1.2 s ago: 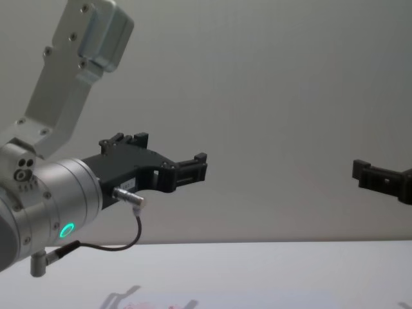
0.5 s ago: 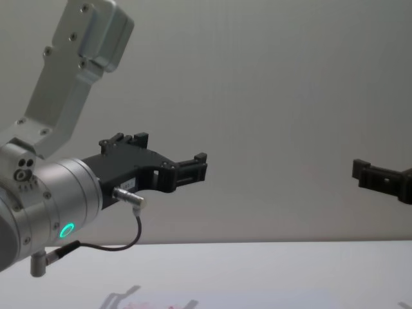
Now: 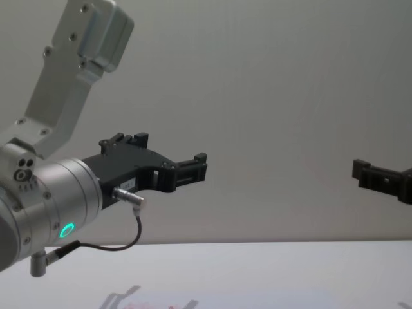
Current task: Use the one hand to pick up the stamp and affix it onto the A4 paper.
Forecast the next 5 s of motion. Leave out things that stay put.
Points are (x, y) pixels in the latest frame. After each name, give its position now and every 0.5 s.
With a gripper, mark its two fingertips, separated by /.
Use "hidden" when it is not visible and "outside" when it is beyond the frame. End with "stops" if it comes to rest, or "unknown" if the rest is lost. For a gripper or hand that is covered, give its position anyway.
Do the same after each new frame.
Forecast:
right gripper: (358, 169)/(411, 151) (380, 185)/(411, 167) (393, 194)/(411, 176) outside outside outside outside outside outside outside outside

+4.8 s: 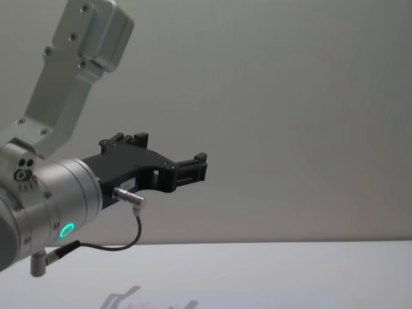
wooden stamp: hidden (377, 259) (292, 288) (281, 302) (281, 277) (288, 226) hidden hidden hidden hidden hidden
right gripper: outside (357, 263)/(376, 256) (276, 294)/(294, 287) (268, 305)/(286, 303) (269, 279)/(286, 278) (274, 230)/(291, 226) outside outside outside outside outside

